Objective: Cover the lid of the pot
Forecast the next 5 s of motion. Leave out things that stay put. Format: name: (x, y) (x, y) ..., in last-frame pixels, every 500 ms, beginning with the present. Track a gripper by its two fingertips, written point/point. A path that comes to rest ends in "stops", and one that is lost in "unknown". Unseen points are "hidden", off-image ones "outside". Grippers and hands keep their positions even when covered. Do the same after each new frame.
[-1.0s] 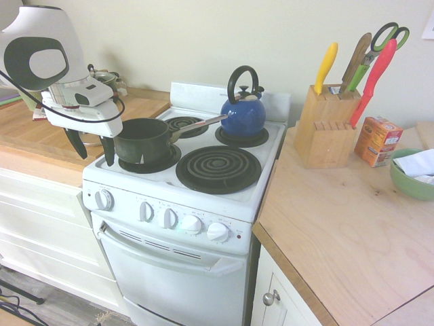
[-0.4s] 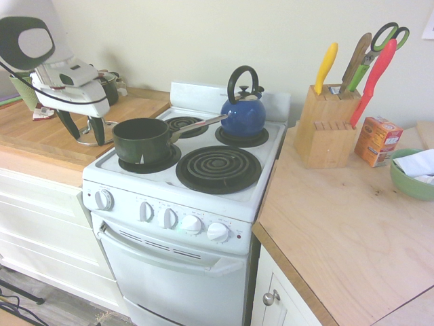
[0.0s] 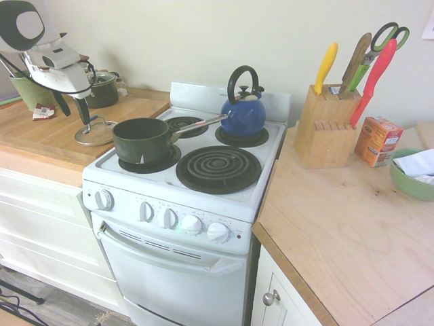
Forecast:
glass pot lid: (98, 132) (98, 132) (98, 132) (98, 132) (98, 132) (98, 129) (101, 114) (108, 97) (132, 117) (141, 119) (143, 123)
gripper: (86, 120)/(69, 113) (99, 122)/(88, 115) (106, 129)/(97, 122) (102, 128)/(95, 123) (98, 128)/(95, 125) (97, 126)/(97, 126) (97, 103)/(97, 103) (107, 85)/(107, 85) (131, 110)/(131, 110) (140, 109)/(140, 109) (143, 114)/(143, 114)

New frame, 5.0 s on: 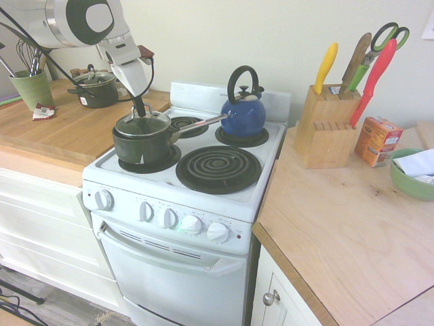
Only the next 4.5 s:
glass pot lid: (143, 123) (141, 123) (138, 127) (138, 122) (140, 123) (142, 124) (140, 125) (137, 124) (136, 127) (136, 128)
gripper: (143, 114)/(143, 114) (141, 113)/(141, 113) (139, 116)/(139, 116) (137, 111)/(137, 111) (139, 115)/(139, 115) (143, 115)/(143, 115) (141, 115)/(141, 115) (133, 115)/(133, 115) (135, 120)/(135, 120) (135, 120)/(135, 120)

